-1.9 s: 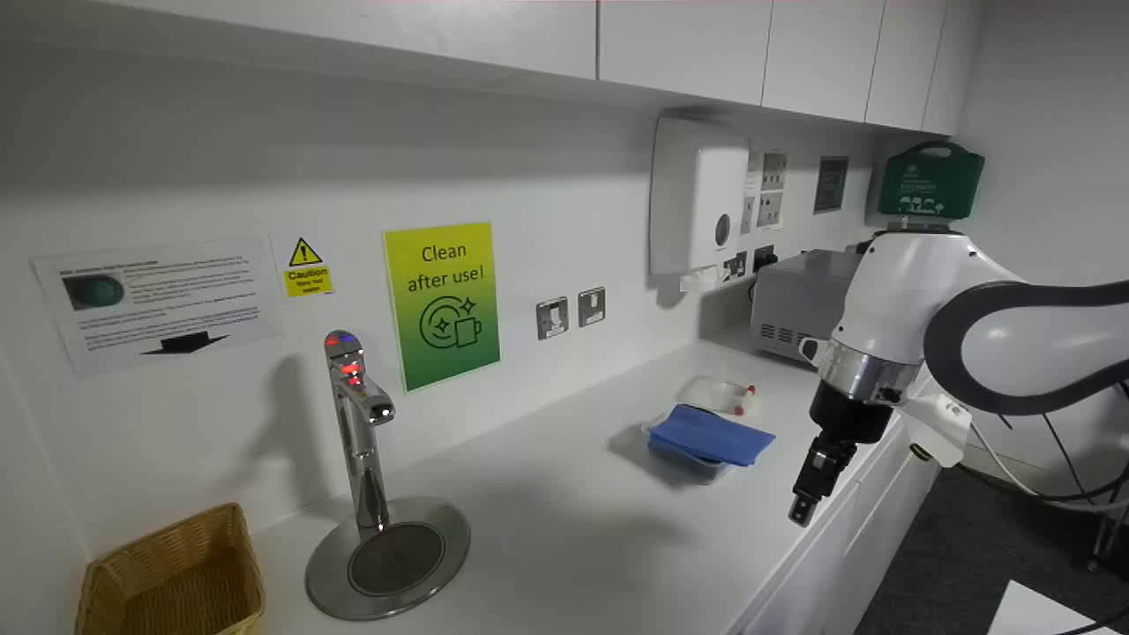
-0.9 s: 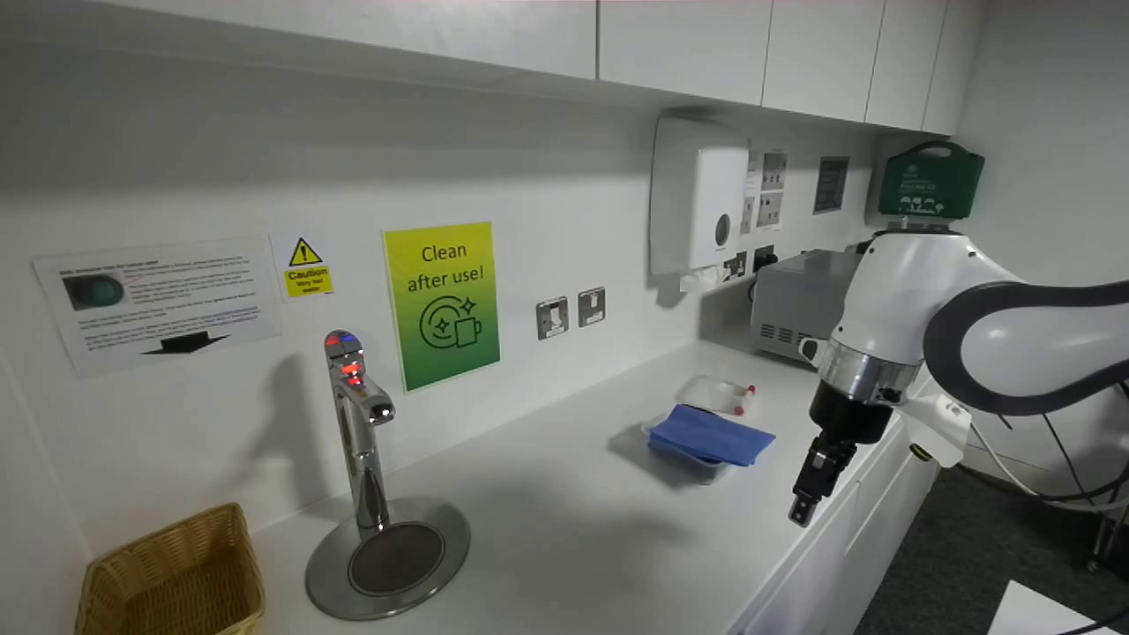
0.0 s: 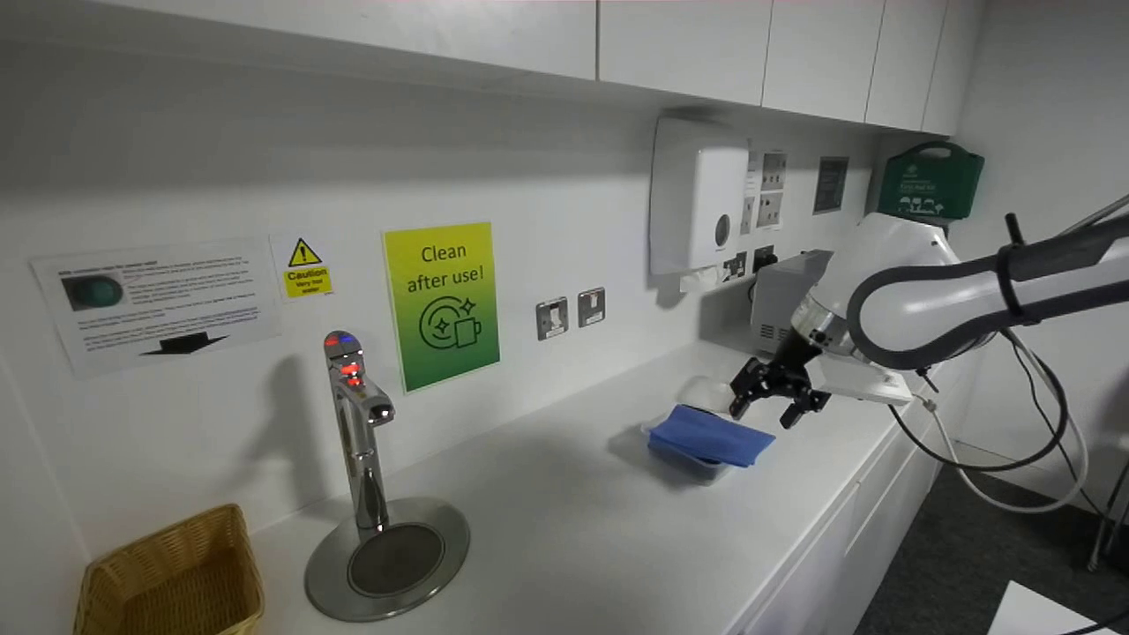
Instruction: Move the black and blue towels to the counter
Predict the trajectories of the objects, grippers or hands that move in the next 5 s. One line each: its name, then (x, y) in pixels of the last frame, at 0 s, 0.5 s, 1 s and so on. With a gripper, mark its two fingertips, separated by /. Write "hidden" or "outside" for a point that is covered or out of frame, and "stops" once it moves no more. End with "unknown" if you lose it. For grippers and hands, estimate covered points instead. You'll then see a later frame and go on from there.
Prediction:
blue towel: (709, 436) (709, 436) (709, 436) (709, 436) (709, 436) (709, 436) (708, 434) (707, 434) (697, 431) (692, 414) (689, 392)
gripper: (781, 424)/(735, 417) (756, 428)/(707, 408) (765, 441)/(714, 422) (776, 432)/(725, 414) (778, 440)/(728, 424) (764, 451)/(715, 433) (761, 451)/(714, 432) (764, 445)/(717, 426) (754, 447)/(721, 434) (739, 443)/(732, 440) (730, 415)/(729, 414)

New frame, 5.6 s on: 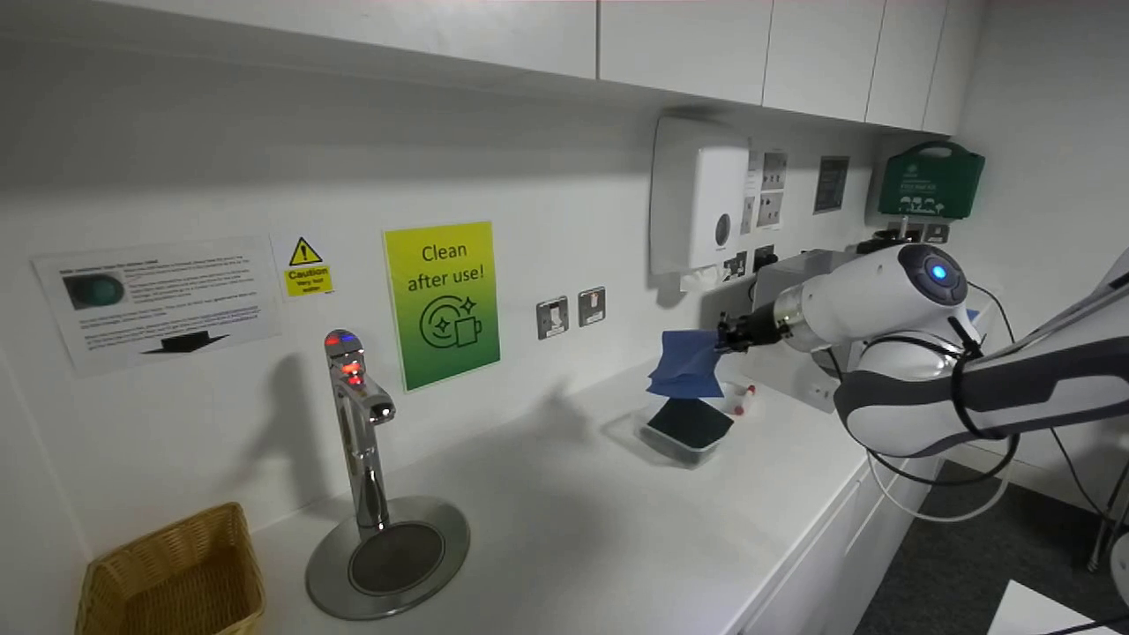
blue towel: (686, 365) (661, 399) (636, 433) (632, 478) (643, 531) (650, 538) stops
gripper: (716, 348)/(716, 347) (683, 348)/(682, 347) (660, 398)/(659, 398) (657, 454)/(656, 453) (699, 526)/(698, 526) (733, 507)/(702, 500) (754, 467)/(697, 463) (823, 433)/(767, 443) stops

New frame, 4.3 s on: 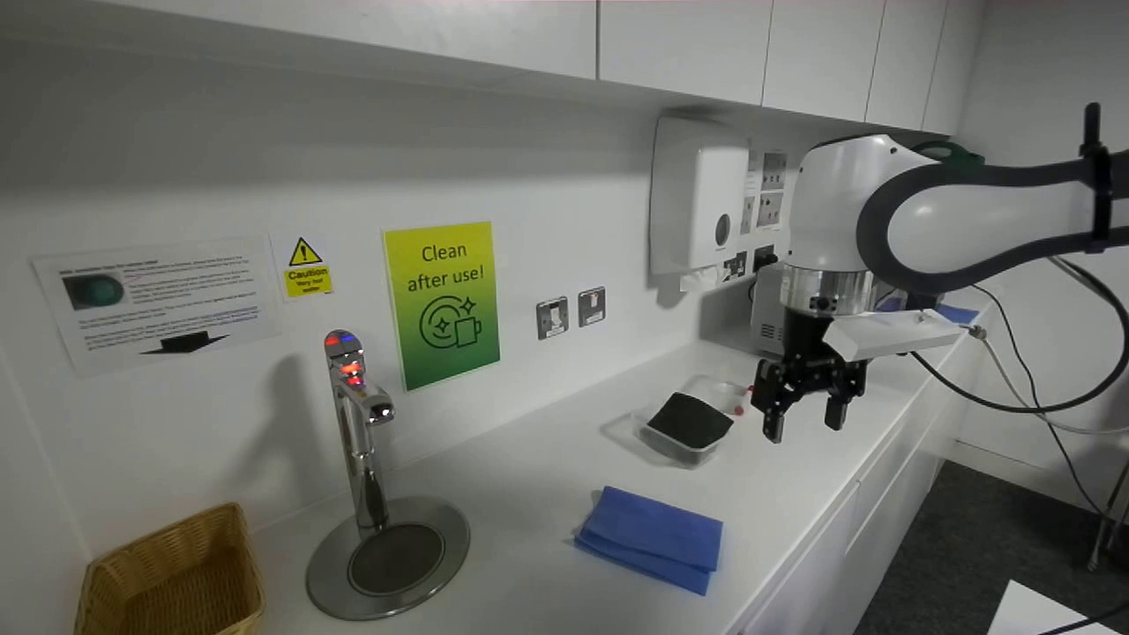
gripper: (828, 427)/(773, 439) (828, 427)/(773, 439) (828, 427)/(773, 439) (829, 423)/(778, 441) (821, 369)/(794, 392) (798, 352)/(780, 354) (786, 367)/(768, 362) (786, 365)/(768, 360) (784, 368)/(765, 362) (766, 368)/(745, 355) (740, 378)/(719, 364)

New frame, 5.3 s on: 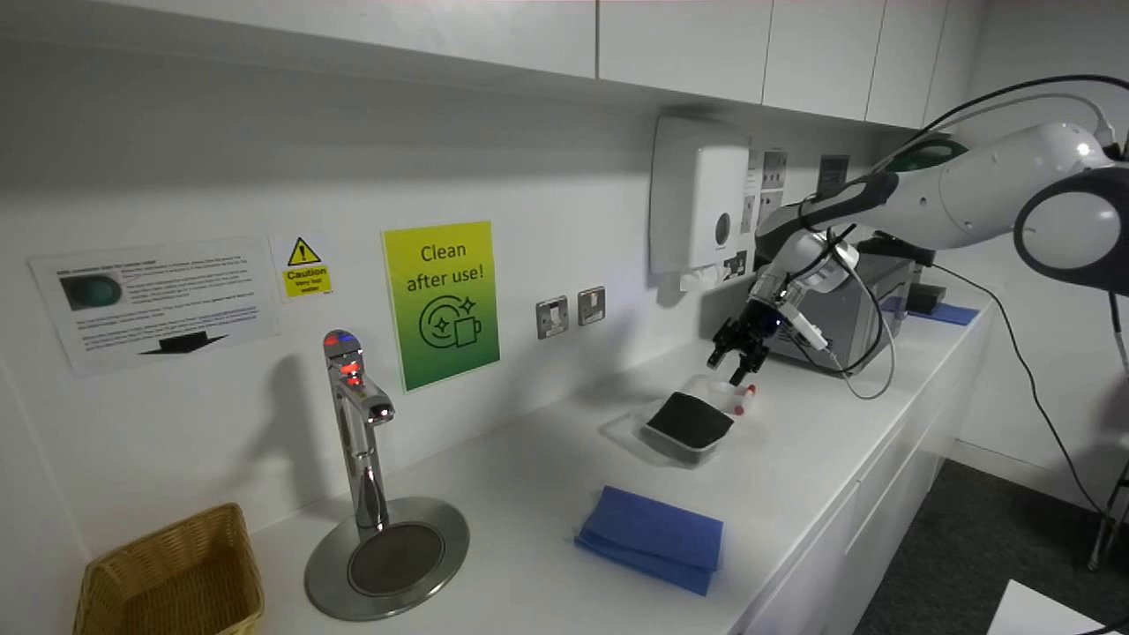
black towel: (690, 422) (690, 422) (690, 422) (690, 422) (688, 423) (688, 423) (688, 423) (687, 422) (682, 413) (677, 403) (671, 399)
gripper: (733, 386)/(712, 371) (720, 391)/(700, 376) (716, 394)/(695, 378) (706, 400)/(686, 384) (700, 406)/(680, 390) (699, 411)/(679, 394) (696, 415)/(680, 403) (690, 413)/(686, 409) (687, 404)/(686, 404) (685, 382)/(685, 381) (678, 377)/(678, 376)

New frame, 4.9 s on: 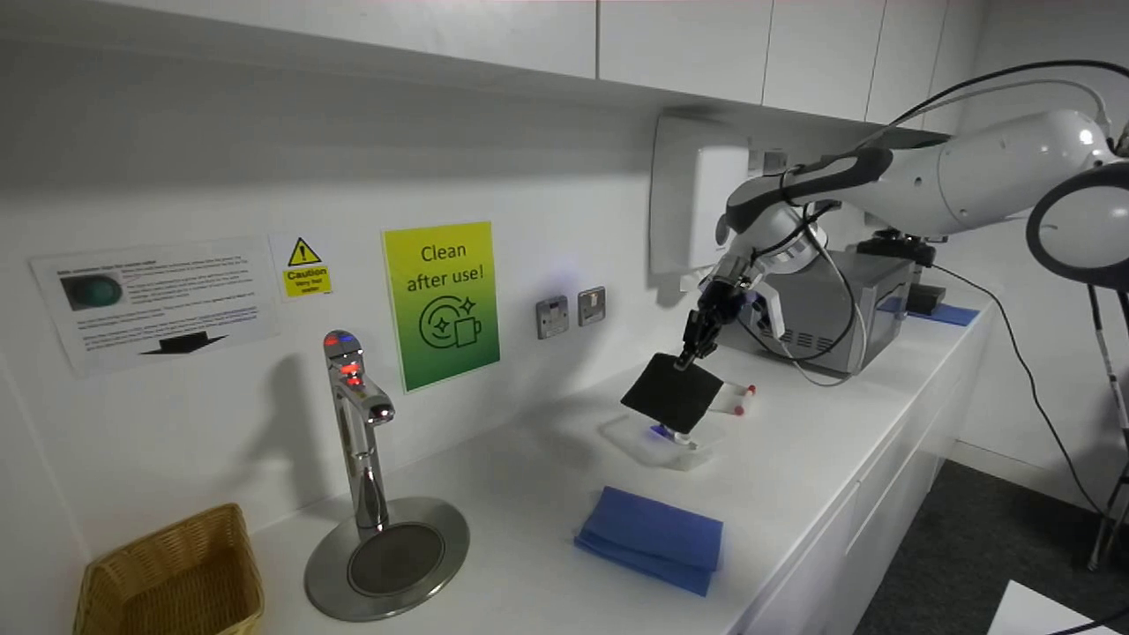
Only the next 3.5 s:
black towel: (672, 393) (667, 434) (672, 473) (676, 491) (677, 501) stops
gripper: (680, 374)/(679, 373) (670, 416)/(670, 415) (677, 449)/(677, 448) (681, 467)/(680, 466) (688, 459)/(679, 451) (689, 404)/(676, 409) (722, 387)/(703, 405) (813, 394)/(799, 425)

